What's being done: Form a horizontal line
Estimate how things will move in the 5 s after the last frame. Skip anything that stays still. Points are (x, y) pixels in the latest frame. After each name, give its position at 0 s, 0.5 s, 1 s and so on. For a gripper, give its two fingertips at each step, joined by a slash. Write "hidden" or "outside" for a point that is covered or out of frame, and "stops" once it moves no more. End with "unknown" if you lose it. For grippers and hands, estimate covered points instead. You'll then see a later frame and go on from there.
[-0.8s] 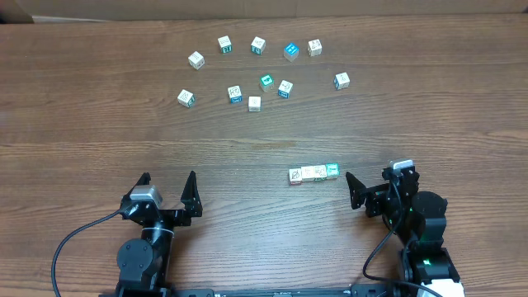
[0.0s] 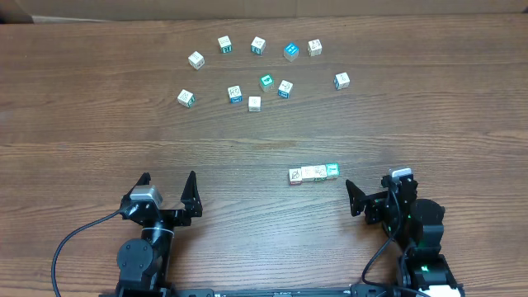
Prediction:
robot's right gripper: (350, 182)/(387, 173) (350, 182)/(387, 172) (350, 184)/(387, 174) (352, 182)/(390, 172) (351, 180)/(389, 168) (355, 176)/(396, 162) (356, 175)/(398, 161) (357, 175)/(400, 161) stops

